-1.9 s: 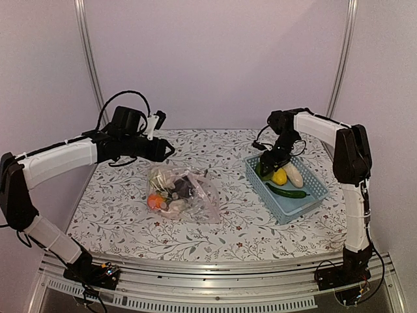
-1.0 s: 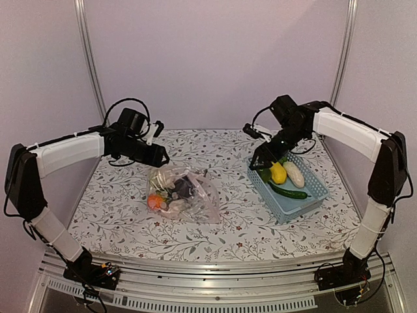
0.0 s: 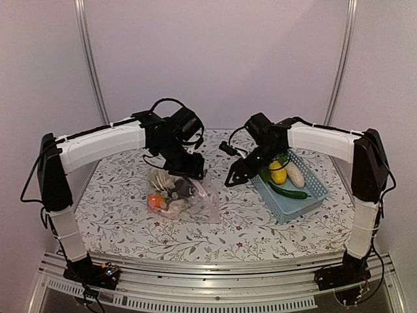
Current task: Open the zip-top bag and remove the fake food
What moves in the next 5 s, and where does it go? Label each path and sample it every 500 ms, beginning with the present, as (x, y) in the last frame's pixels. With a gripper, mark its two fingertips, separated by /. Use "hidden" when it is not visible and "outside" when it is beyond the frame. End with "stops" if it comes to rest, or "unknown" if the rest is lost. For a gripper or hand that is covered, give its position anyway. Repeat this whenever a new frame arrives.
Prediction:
clear zip-top bag: (182, 194) (184, 194) (190, 192) (199, 191) (208, 190) (213, 186) (215, 180) (213, 169) (210, 171) (211, 177) (212, 184)
purple eggplant: (186, 186) (187, 186) (193, 186) (201, 186) (209, 186) (214, 183) (218, 177) (216, 170) (218, 171) (220, 176) (221, 184)
white garlic bulb: (175, 207) (176, 208) (182, 209) (191, 210) (200, 211) (207, 207) (213, 201) (211, 193) (211, 193) (211, 196) (208, 200)
robot's left gripper: (188, 176)/(202, 178) (192, 179)/(193, 179) (214, 153)/(214, 153) (207, 153)/(207, 153) (218, 144)/(218, 144) (212, 160)/(228, 160) (217, 166)/(217, 166) (208, 147)/(209, 147) (213, 147)/(213, 147) (212, 148)/(212, 148) (212, 157)/(212, 157)
robot's right gripper: (226, 185)/(234, 181) (226, 187)/(233, 184) (225, 177)/(231, 174) (229, 174)/(236, 170) (231, 170)/(234, 168) (230, 167)/(230, 167) (237, 161)/(237, 161) (252, 148)/(257, 148) (229, 132)/(232, 132) (217, 158)/(220, 158) (212, 174)/(220, 174)

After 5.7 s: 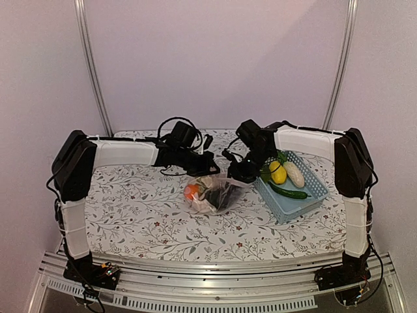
clear zip-top bag: (214, 193) (210, 192) (207, 191) (206, 192) (205, 192) (205, 192) (205, 192) (203, 192) (202, 192) (202, 193) (205, 191)
purple eggplant: (223, 194) (219, 194) (216, 194) (216, 194) (216, 194) (216, 194) (216, 195) (213, 196) (211, 197) (209, 199) (213, 195)
white garlic bulb: (203, 205) (195, 205) (189, 204) (189, 203) (188, 203) (187, 202) (185, 202) (183, 201) (182, 200) (182, 200) (187, 198)
robot's left gripper: (219, 171)/(219, 171) (213, 173)/(213, 173) (213, 169)/(213, 169) (213, 170)/(214, 170) (215, 173)/(215, 173) (215, 174)/(215, 174) (209, 168)/(209, 168) (210, 172)/(210, 172) (214, 175)/(214, 175) (209, 175)/(209, 175) (209, 184)/(209, 184)
robot's right gripper: (227, 188)/(234, 187) (225, 199)/(229, 197) (230, 187)/(230, 183) (223, 181)/(223, 174) (224, 188)/(223, 183) (219, 189)/(217, 185) (216, 190)/(211, 181) (214, 196)/(211, 189) (214, 202)/(213, 191) (211, 209)/(211, 195) (224, 207)/(224, 196)

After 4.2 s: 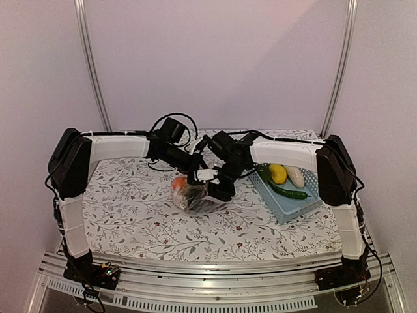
clear zip-top bag: (202, 192) (202, 193) (208, 190) (210, 185) (209, 186) (208, 186) (208, 186) (208, 185) (208, 184) stops
purple eggplant: (210, 197) (208, 200) (217, 191) (224, 178) (220, 175) (217, 180) (218, 176) (224, 139) (249, 159) (274, 182) (284, 196)
white garlic bulb: (182, 200) (182, 200) (191, 196) (193, 193) (192, 195) (195, 197) stops
robot's left gripper: (211, 175)/(211, 175) (211, 179)/(211, 179) (206, 180)/(206, 180) (200, 177)/(200, 177) (202, 180)/(202, 180) (199, 180)/(199, 180) (200, 180)/(200, 180) (200, 179)/(200, 179) (200, 173)/(200, 173) stops
robot's right gripper: (212, 204)/(211, 191) (215, 209)/(215, 200) (228, 197)/(230, 185) (229, 187)/(232, 178) (221, 188)/(226, 177) (213, 195)/(217, 181) (210, 183)/(215, 171) (216, 138)/(222, 130) (268, 140)/(279, 136) (274, 180)/(285, 177) (272, 193)/(287, 190)

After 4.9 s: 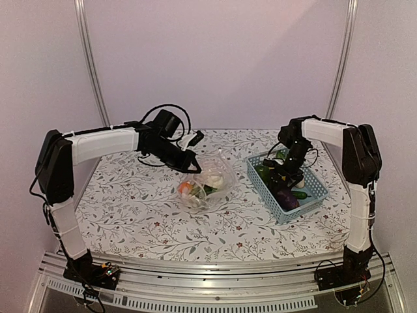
clear zip-top bag: (208, 181) (208, 181) (205, 181) (205, 184) (205, 186) (204, 189) (204, 192) (205, 196) stops
white garlic bulb: (195, 200) (195, 200) (191, 198) (193, 199) (195, 201) (195, 203) (195, 206) (196, 210) stops
robot's left gripper: (199, 171)/(199, 171) (199, 169)/(199, 169) (203, 160)/(203, 160) (205, 154)/(206, 154) (187, 148)/(194, 147) (176, 175)/(186, 174) (179, 193)/(187, 192) (177, 200)/(186, 198) (185, 205)/(191, 203) (189, 205)/(189, 205) (189, 206)/(189, 206)
robot's right gripper: (272, 193)/(286, 190) (275, 152)/(289, 144) (232, 169)/(232, 165) (211, 176)/(212, 174) (214, 181)/(217, 179) (215, 196)/(219, 189) (207, 207)/(211, 200) (209, 214)/(212, 209) (203, 214)/(206, 208) (203, 203)/(204, 197) (211, 207)/(212, 202)

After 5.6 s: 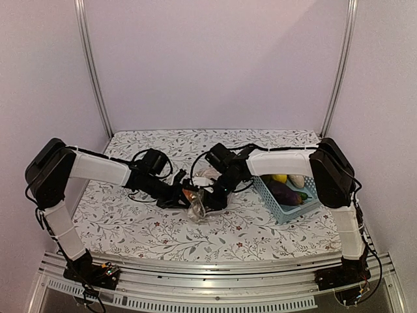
clear zip-top bag: (205, 196) (203, 196) (207, 195) (212, 195) (216, 195) (218, 193) (220, 190) (221, 190) (221, 190) (221, 191) (219, 189)
white garlic bulb: (196, 213) (192, 213) (199, 207) (207, 204) (215, 202) (224, 198) (236, 191) (238, 193) (239, 193) (240, 194) (235, 193)
robot's left gripper: (190, 207)/(190, 207) (185, 209)/(185, 209) (186, 212)/(186, 212) (179, 206)/(182, 205) (188, 193)/(197, 189) (192, 175)/(202, 173) (214, 162)/(222, 160) (223, 165)/(232, 164) (228, 162)/(241, 161) (233, 168)/(237, 168) (226, 165)/(226, 165)
robot's right gripper: (202, 215)/(203, 205) (199, 216)/(201, 203) (205, 215)/(205, 213) (217, 206)/(218, 202) (231, 205)/(231, 202) (234, 196)/(234, 193) (239, 183)/(239, 180) (241, 185)/(241, 181) (241, 185)/(241, 181) (247, 182)/(247, 179) (253, 186)/(253, 175)

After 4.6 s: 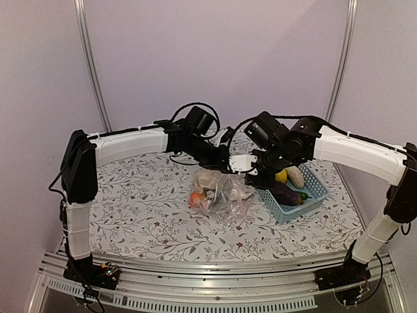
clear zip-top bag: (222, 191) (218, 189) (214, 189) (211, 189) (208, 188) (208, 187) (209, 185) stops
white garlic bulb: (240, 194) (233, 194) (224, 202) (219, 203) (215, 202) (224, 181) (242, 160) (267, 146) (279, 162) (292, 178) (293, 181)
robot's left gripper: (233, 168)/(235, 168) (226, 165)/(226, 165) (225, 166)/(225, 166) (217, 169)/(217, 169) (215, 168)/(215, 168) (212, 166)/(212, 166) (212, 167)/(212, 167) (211, 164)/(211, 164) stops
robot's right gripper: (248, 183)/(248, 179) (253, 189)/(252, 177) (241, 205)/(237, 191) (230, 200)/(227, 188) (226, 205)/(223, 197) (227, 182)/(227, 181) (248, 160)/(248, 160) (276, 146)/(276, 146) (301, 167)/(301, 167) (296, 179)/(297, 178) (278, 163)/(285, 158)

